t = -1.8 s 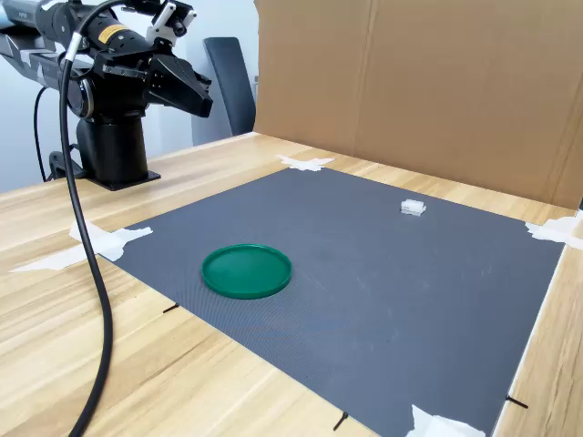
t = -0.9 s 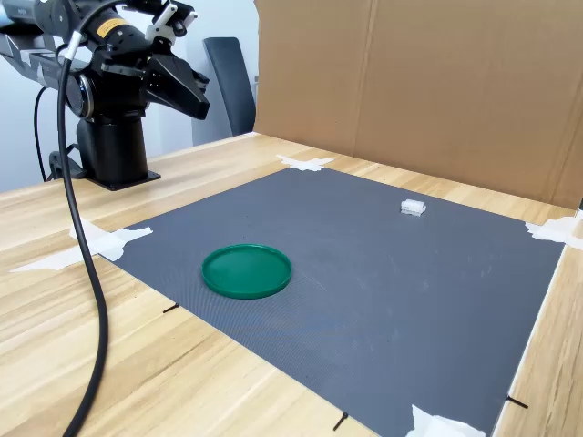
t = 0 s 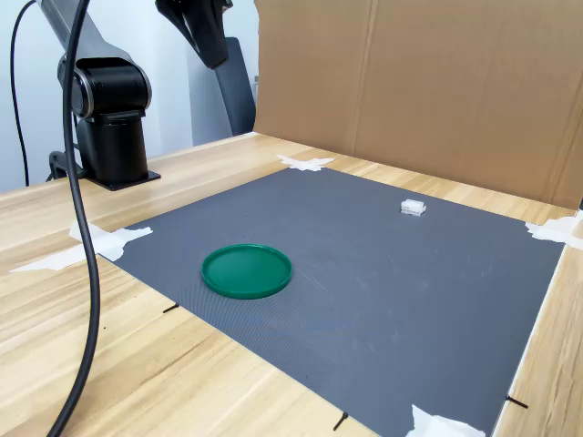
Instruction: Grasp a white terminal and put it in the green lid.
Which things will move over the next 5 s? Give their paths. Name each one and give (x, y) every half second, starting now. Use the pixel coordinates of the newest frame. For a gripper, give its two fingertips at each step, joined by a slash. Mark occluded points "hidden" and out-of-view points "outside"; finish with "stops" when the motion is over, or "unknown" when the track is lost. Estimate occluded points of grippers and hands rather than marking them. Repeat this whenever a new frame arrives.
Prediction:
black robot gripper: (218, 66)/(221, 62) (261, 27)/(263, 25) (324, 36)/(322, 33) (382, 36)/(378, 34) (450, 37)/(445, 36) (463, 57)/(454, 57) (482, 79)/(461, 76) (491, 103)/(461, 97) (462, 137)/(432, 128) (444, 147)/(415, 137) (436, 169)/(406, 158)

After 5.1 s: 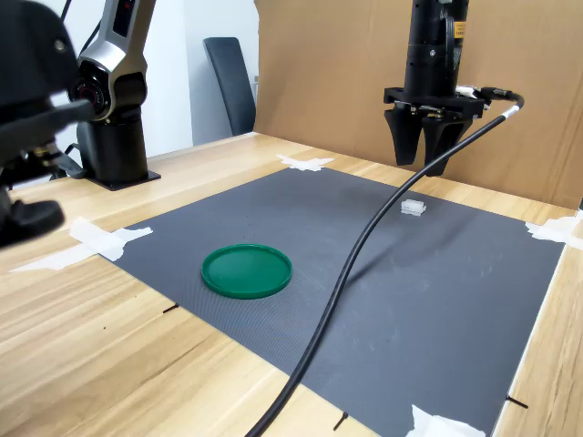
white terminal block: (413, 208) (413, 208) (413, 208) (413, 208) (413, 208) (413, 192) (413, 172) (413, 152) (349, 152) (243, 206) (239, 241)
black robot gripper: (435, 175)/(404, 164) (442, 174)/(412, 164) (443, 188)/(412, 175) (426, 204)/(399, 190) (427, 209)/(400, 195) (427, 195)/(402, 183) (425, 177)/(403, 168) (423, 159)/(404, 152) (356, 162)/(346, 151) (238, 219)/(242, 204) (235, 252)/(240, 235)

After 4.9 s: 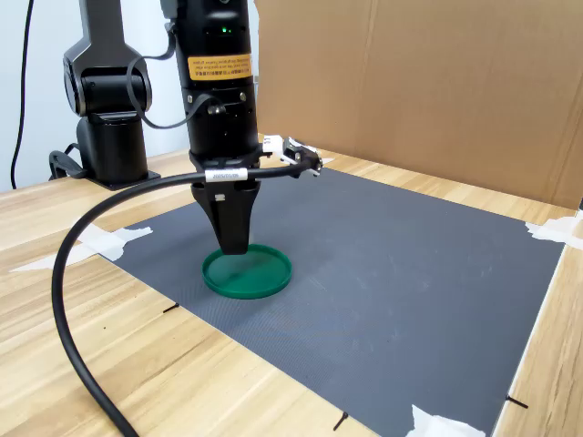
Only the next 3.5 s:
white terminal block: (238, 238) (243, 254) (247, 267) stops
black robot gripper: (234, 252)/(238, 236) (241, 251)/(247, 231) (259, 222)/(266, 201) (314, 88)/(312, 80) outside (217, 61)/(220, 56) (212, 84)/(214, 79) (205, 114)/(208, 109)

